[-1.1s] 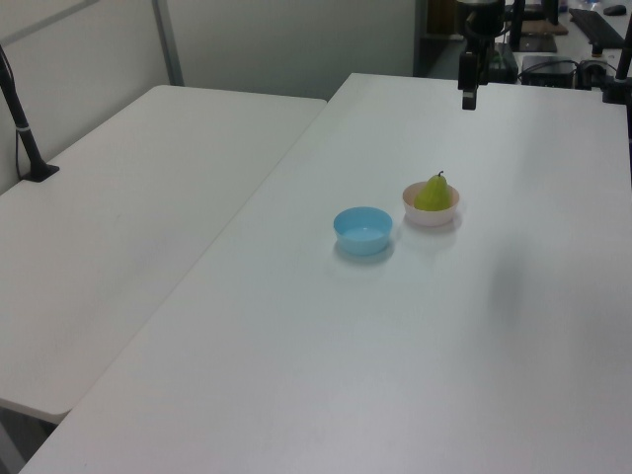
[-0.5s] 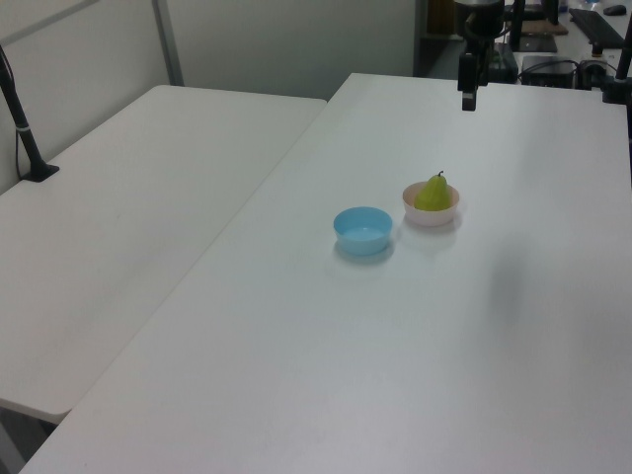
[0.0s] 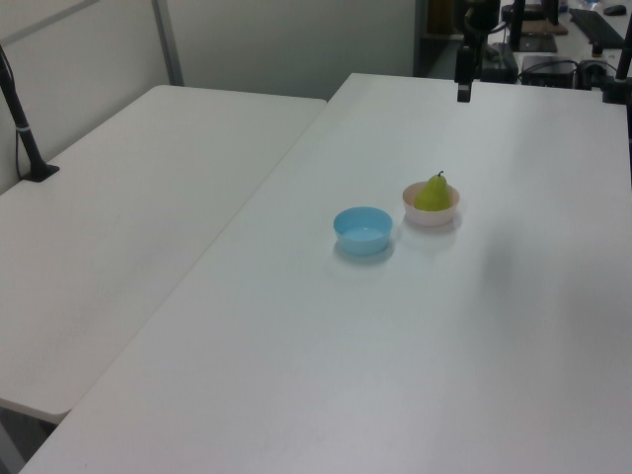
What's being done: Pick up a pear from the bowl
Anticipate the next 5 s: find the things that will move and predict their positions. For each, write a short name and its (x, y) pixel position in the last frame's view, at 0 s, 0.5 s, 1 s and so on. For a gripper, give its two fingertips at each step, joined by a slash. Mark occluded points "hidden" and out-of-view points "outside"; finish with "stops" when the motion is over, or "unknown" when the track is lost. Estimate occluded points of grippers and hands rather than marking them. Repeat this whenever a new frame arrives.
green pear: (433, 197) (433, 197) (433, 197) (433, 196) (433, 196) (432, 189) (440, 145) (448, 105) (444, 123) (442, 150) (442, 151)
black robot gripper: (463, 101)/(466, 86) (449, 130)/(452, 112) (434, 175)/(437, 154) (432, 198)/(434, 177) (432, 206)/(434, 188) (431, 200)/(433, 185) (440, 156)/(442, 141) (446, 116)/(449, 102) (441, 133)/(445, 121) (440, 159)/(444, 147) (435, 146)/(441, 130)

